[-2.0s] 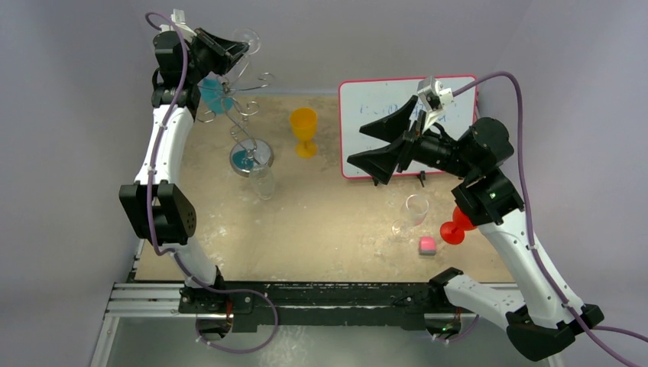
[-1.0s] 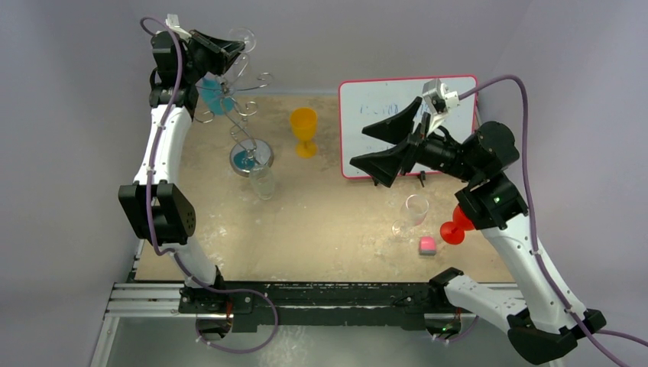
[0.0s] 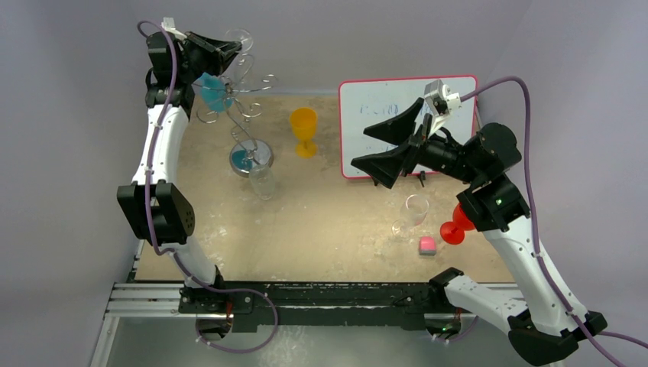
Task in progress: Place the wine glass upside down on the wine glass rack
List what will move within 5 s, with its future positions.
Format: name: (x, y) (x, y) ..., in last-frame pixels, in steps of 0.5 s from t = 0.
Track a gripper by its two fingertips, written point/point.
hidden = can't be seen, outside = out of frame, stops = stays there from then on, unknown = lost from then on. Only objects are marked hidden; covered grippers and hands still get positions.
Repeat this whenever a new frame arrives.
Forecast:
clear stemmed glass: (238, 64) (238, 66) (240, 72) (242, 77) stops
clear long-stemmed wine glass: (410, 214) (410, 214) (410, 214) (410, 214) (410, 214) (410, 214) (410, 214) (410, 214) (410, 214) (408, 211) (402, 200)
robot's left gripper: (238, 45)/(239, 43) (239, 48)/(239, 46) (235, 55)/(236, 51) (233, 61)/(235, 54) (227, 63)/(231, 54) (204, 64)/(216, 48) (183, 90)/(203, 75) (229, 141)/(248, 138) (236, 145)/(255, 144) stops
robot's right gripper: (353, 158)/(364, 129) (356, 159)/(368, 129) (359, 162)/(371, 132) (359, 162)/(371, 132) (359, 161)/(372, 132) (361, 149)/(381, 129) (390, 139)/(421, 149) (414, 180)/(427, 190) (407, 196)/(415, 202) (411, 194)/(412, 195) (411, 187)/(411, 188)

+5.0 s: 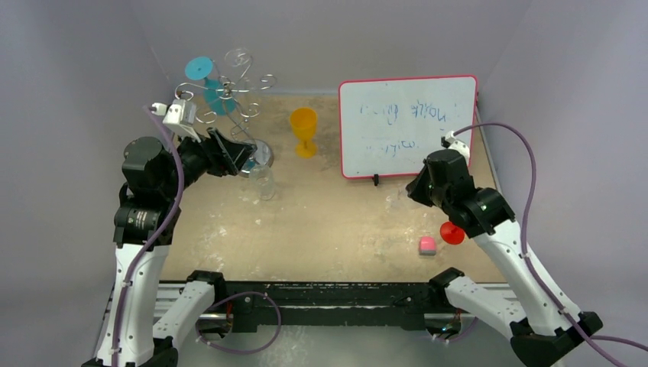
clear long-stemmed wine glass: (402, 199) (371, 184) (344, 183) (323, 180) (319, 186) (308, 190) (302, 190) (298, 185) (292, 178) (289, 169) (260, 122)
robot's left gripper: (236, 142)/(255, 145) (241, 139)/(259, 152) (255, 161)/(267, 187) (267, 190)/(270, 218) (267, 192)/(269, 219) (269, 198)/(270, 224) (270, 212)/(270, 219) (271, 219)/(271, 222) (271, 217)/(271, 220) (269, 207)/(269, 211) (256, 165)/(257, 168)
robot's right gripper: (410, 186)/(410, 186) (383, 180)/(383, 180) (361, 183)/(361, 183) (351, 177)/(351, 176) (349, 182)/(349, 181) (338, 176)/(338, 175) (329, 175)/(328, 174) (324, 167)/(323, 163) (322, 163)/(318, 145) (329, 159)/(327, 130) (333, 159)/(336, 131)

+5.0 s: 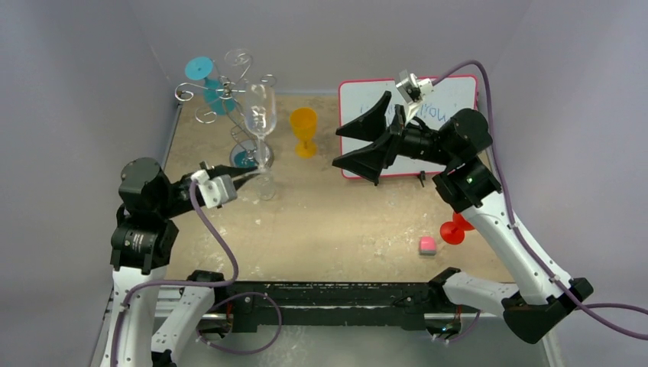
clear long-stemmed wine glass: (260, 122) (180, 103) (131, 107) (149, 111) (168, 114) (185, 110) (201, 101) (201, 97) (197, 98) (196, 100) (193, 104)
robot's left gripper: (258, 169)/(259, 171) (204, 118)/(207, 118) (160, 113)/(162, 112) (177, 106)/(179, 104) (177, 101)/(178, 99) (194, 97)/(195, 95) (196, 87)/(196, 85) (192, 85)/(193, 83) (185, 83)/(186, 81) (181, 84)/(181, 81) (180, 89)/(181, 87)
robot's right gripper: (333, 159)/(336, 131) (337, 161)/(341, 132) (336, 164)/(343, 137) (340, 170)/(348, 141) stops

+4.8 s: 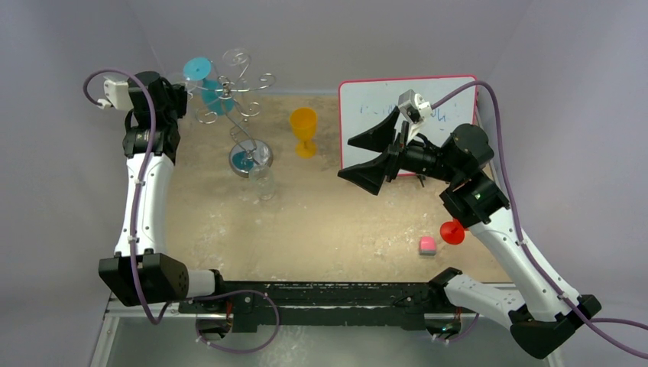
clear short-stemmed glass: (262, 181) (262, 181) (262, 181) (262, 181) (262, 181) (262, 181) (262, 181) (262, 181) (263, 184) (270, 187) (298, 174)
robot's left gripper: (180, 87)/(180, 85) (181, 90)/(181, 88) (188, 96)/(189, 93) (185, 103)/(187, 93) (163, 124)/(176, 103) (157, 135)/(182, 119) (141, 145)/(171, 128) (140, 145)/(171, 128) (139, 144)/(169, 127) (147, 141)/(177, 128) (193, 132)/(221, 134)
robot's right gripper: (339, 170)/(348, 140) (339, 170)/(348, 140) (339, 170)/(348, 140) (339, 159)/(352, 135) (332, 138)/(352, 134) (295, 155)/(310, 157) (270, 161)/(281, 163) (271, 169)/(282, 169) (269, 172)/(278, 172) (278, 175)/(278, 175) (309, 161)/(309, 161)

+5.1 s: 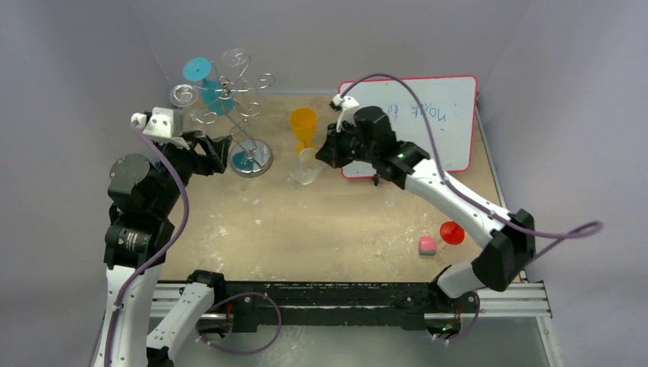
clear short-stemmed glass: (307, 167) (319, 180) (309, 183) (297, 186) (288, 189) (285, 189) (282, 184) (259, 152) (212, 124) (198, 131) (211, 146)
robot's left gripper: (202, 130)/(230, 135) (246, 146)/(263, 169) (266, 182)/(270, 209) (272, 194)/(273, 218) (275, 205)/(275, 209) (274, 209)/(274, 212) (273, 209)/(273, 212) (266, 179)/(268, 182) (223, 133)/(225, 133) (212, 137)/(213, 136) (228, 144)/(228, 142)
robot's right gripper: (317, 155)/(318, 155) (330, 162)/(330, 161) (318, 162)/(318, 162) (302, 161)/(302, 160) (294, 164)/(294, 164) (291, 160)/(292, 155) (300, 144)/(309, 135) (310, 135)/(322, 124) (310, 134)/(325, 123) (311, 134)/(328, 124) (317, 132)/(334, 121)

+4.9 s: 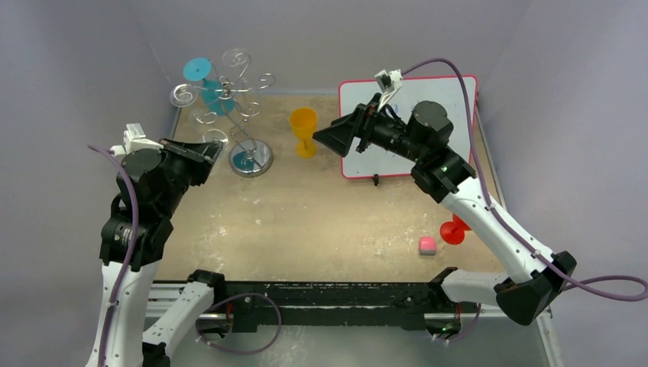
clear short-stemmed glass: (208, 147) (222, 142) (233, 136) (231, 127) (225, 123) (216, 118) (210, 118) (208, 123) (208, 126) stops
robot's left gripper: (219, 144)/(220, 142) (238, 136)/(238, 134) (234, 121)/(234, 119) (229, 112)/(229, 109) (219, 106)/(219, 104) (207, 104)/(207, 101) (203, 106)/(203, 104) (202, 111)/(202, 109) (206, 115)/(206, 113) (211, 120)/(211, 116) (210, 125)/(212, 113)
robot's right gripper: (315, 133)/(332, 122) (318, 133)/(336, 121) (322, 133)/(340, 121) (326, 133)/(345, 120) (327, 133)/(347, 119) (327, 132)/(347, 119) (327, 133)/(347, 119) (328, 135)/(347, 121) (327, 137)/(347, 123) (327, 138)/(347, 125) (332, 138)/(354, 128)

